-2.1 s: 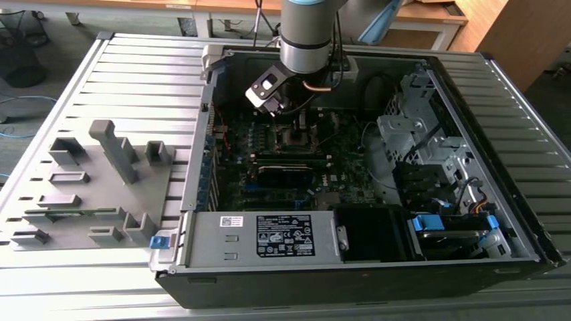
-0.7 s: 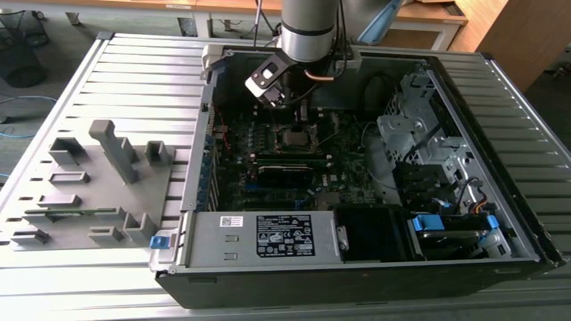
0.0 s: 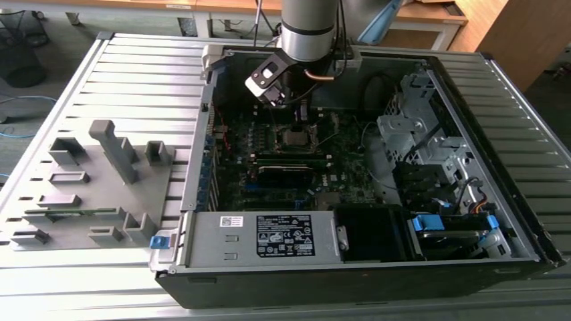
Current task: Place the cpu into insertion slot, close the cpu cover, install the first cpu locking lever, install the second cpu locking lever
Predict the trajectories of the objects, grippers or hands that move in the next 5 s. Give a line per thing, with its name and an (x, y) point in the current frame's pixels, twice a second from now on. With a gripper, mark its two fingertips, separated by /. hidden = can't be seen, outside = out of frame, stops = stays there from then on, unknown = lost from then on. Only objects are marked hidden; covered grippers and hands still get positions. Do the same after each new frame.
gripper: (298, 133)/(298, 133) (298, 133)/(298, 133) (299, 131)/(299, 131) (299, 128)/(299, 128) (300, 125)/(300, 125) (300, 124)/(300, 124) stops

